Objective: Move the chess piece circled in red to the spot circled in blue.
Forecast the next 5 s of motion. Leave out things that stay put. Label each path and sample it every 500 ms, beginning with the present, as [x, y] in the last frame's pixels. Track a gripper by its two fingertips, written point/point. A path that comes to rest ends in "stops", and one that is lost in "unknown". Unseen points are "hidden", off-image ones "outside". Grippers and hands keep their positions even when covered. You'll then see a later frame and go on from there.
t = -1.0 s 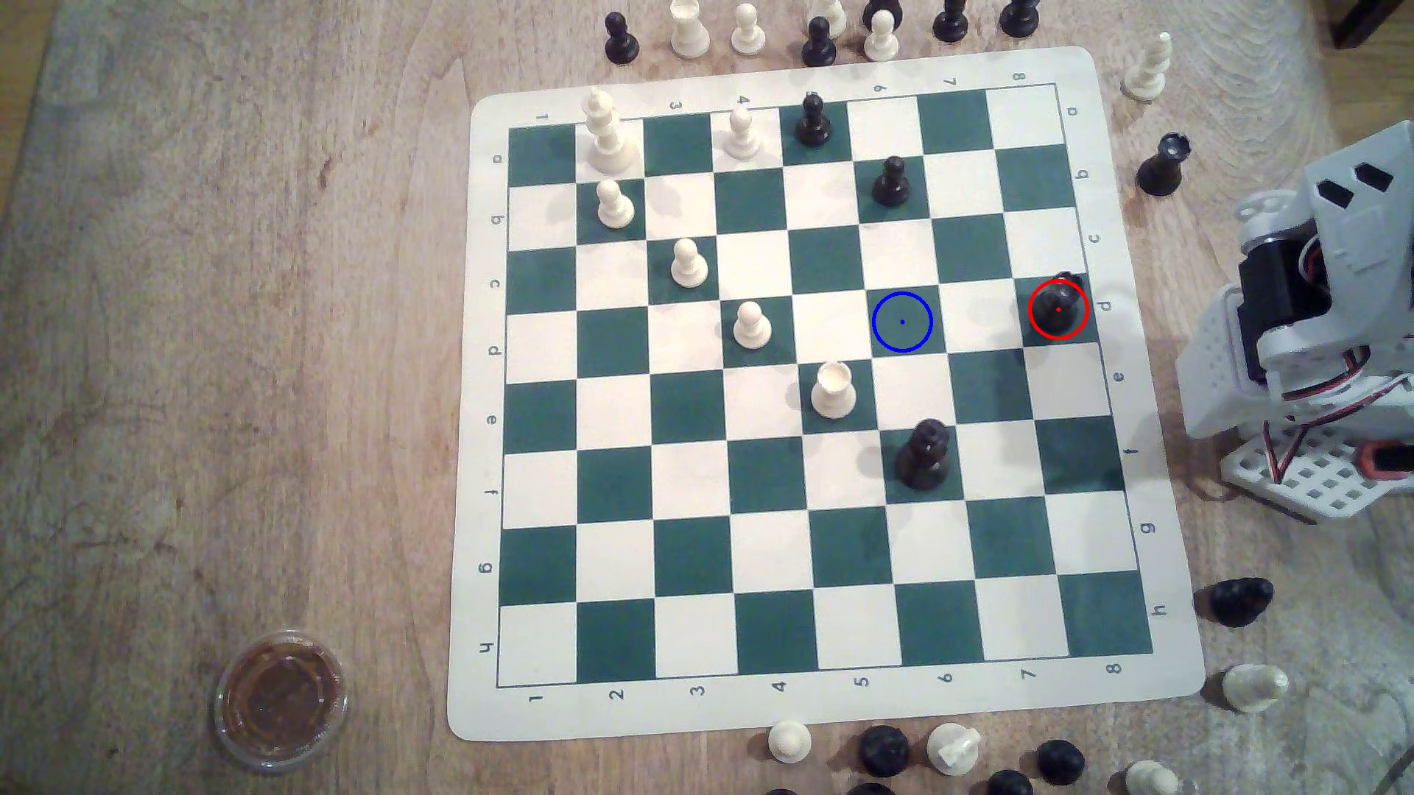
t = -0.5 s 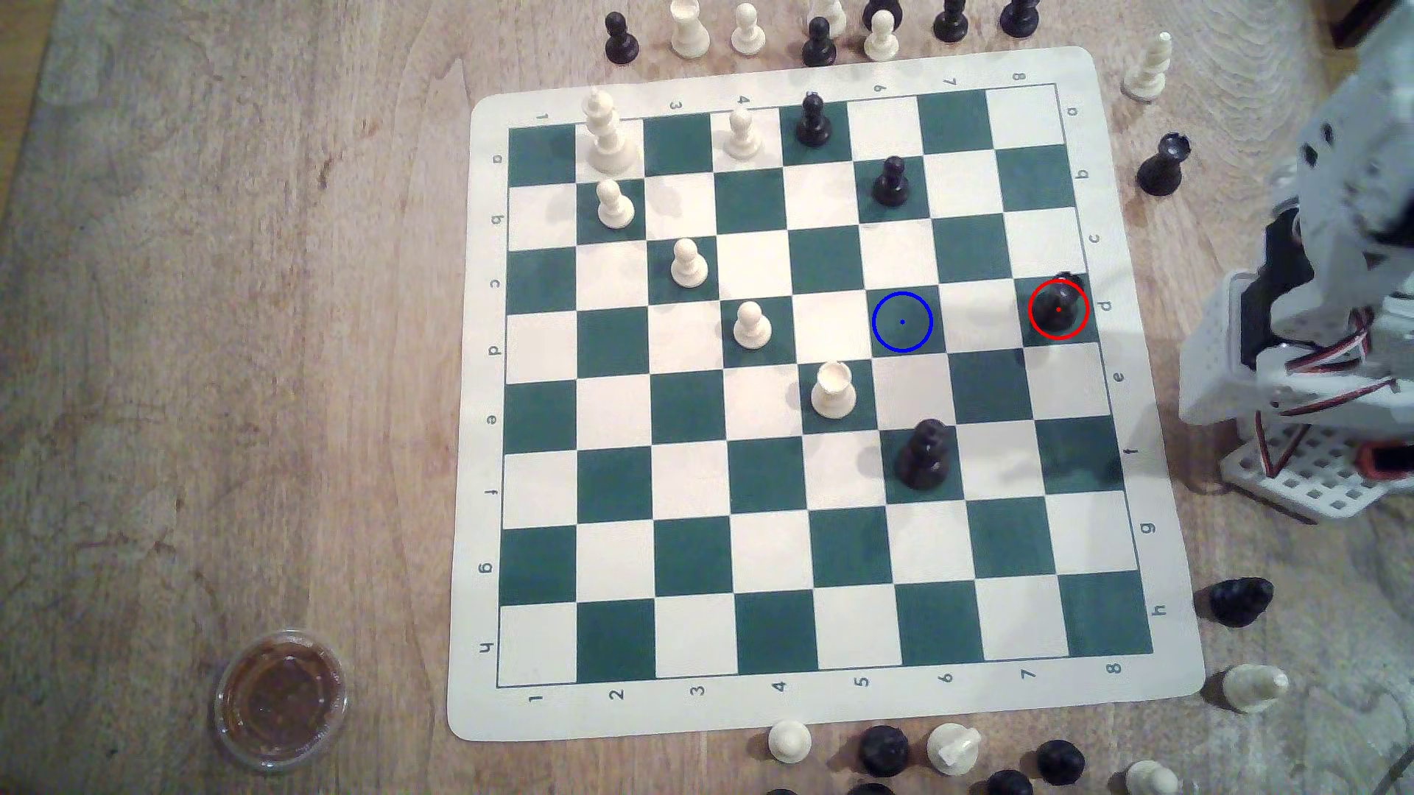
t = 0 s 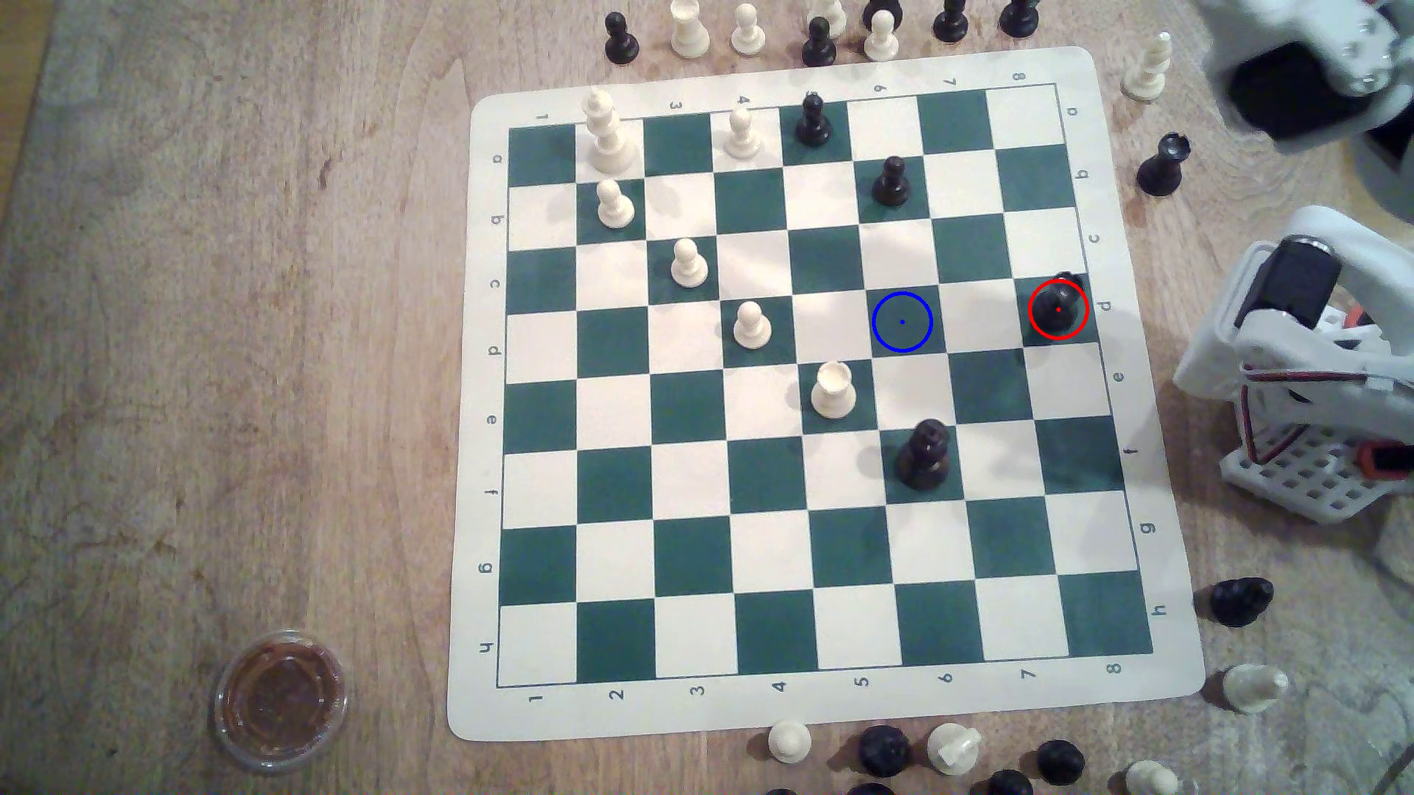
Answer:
black chess piece: [1058, 303] [1058, 303] [1058, 303] [1058, 303] [1058, 303] [1060, 303] [1068, 304] [1076, 306] [1070, 307] [1010, 310] [949, 312]
gripper: outside [1110, 215]/[1132, 185] [1126, 281]/[1158, 235] [1100, 310]/[1126, 262] [1086, 315]/[1107, 274] [1078, 319]/[1094, 287] [1060, 313]/[1073, 286] [1070, 318]/[1078, 300] [1102, 307]/[1110, 290] [1012, 276]/[1018, 258] [943, 302]/[947, 285]

